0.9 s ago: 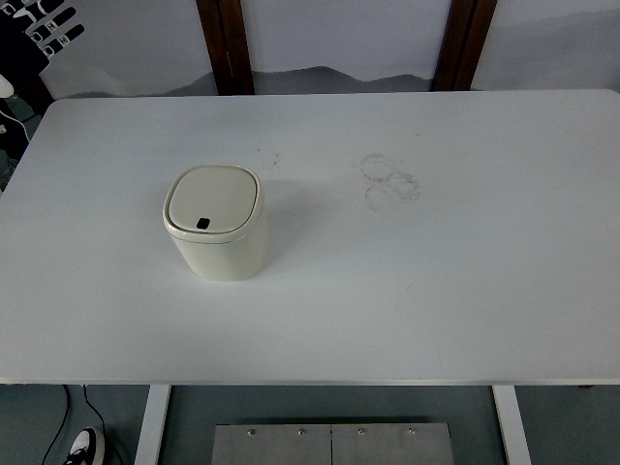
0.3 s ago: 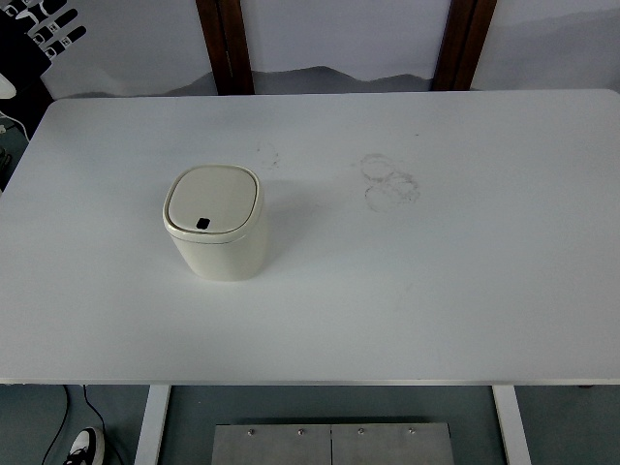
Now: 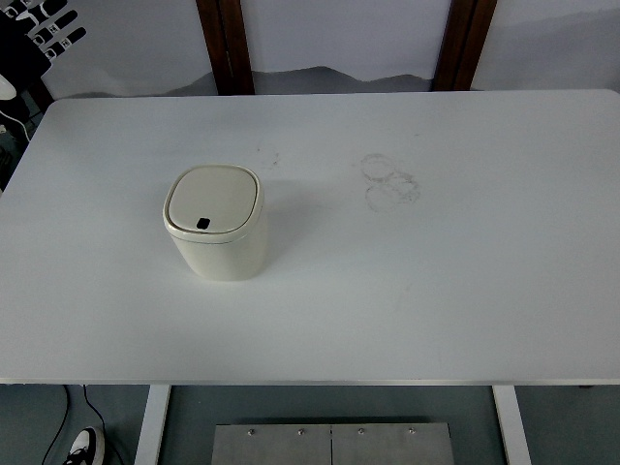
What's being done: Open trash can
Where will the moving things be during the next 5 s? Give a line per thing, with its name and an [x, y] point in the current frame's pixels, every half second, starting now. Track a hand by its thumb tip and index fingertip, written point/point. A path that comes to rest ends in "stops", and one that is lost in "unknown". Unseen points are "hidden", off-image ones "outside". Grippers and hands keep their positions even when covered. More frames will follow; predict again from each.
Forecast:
black and white robot hand: [66, 2]/[54, 0] [75, 1]/[67, 0] [84, 0]/[80, 0] [166, 5]/[159, 0] [213, 68]/[206, 37] [240, 136]/[241, 88] [238, 184]/[244, 134] [230, 213]/[239, 163] [230, 224]/[238, 175] [231, 230]/[238, 183] [229, 232]/[236, 186]

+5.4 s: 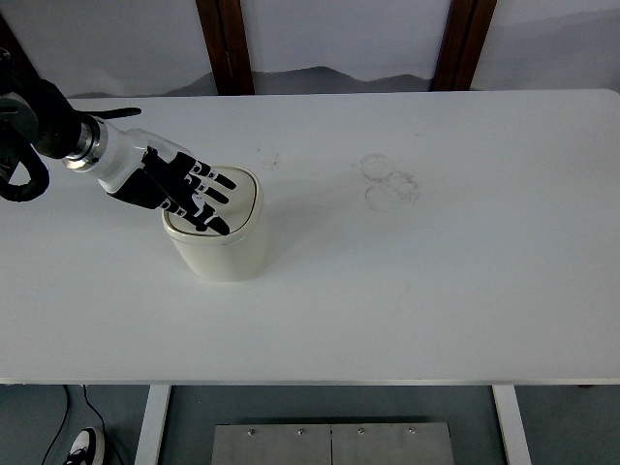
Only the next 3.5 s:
cream trash can lid: [211, 201] [208, 184] [209, 171] [211, 160] [212, 149] stops
black and white robot hand: [228, 233]/[234, 187] [233, 201]/[240, 152] outside outside outside outside [39, 0]/[29, 0] [50, 0]/[40, 0]

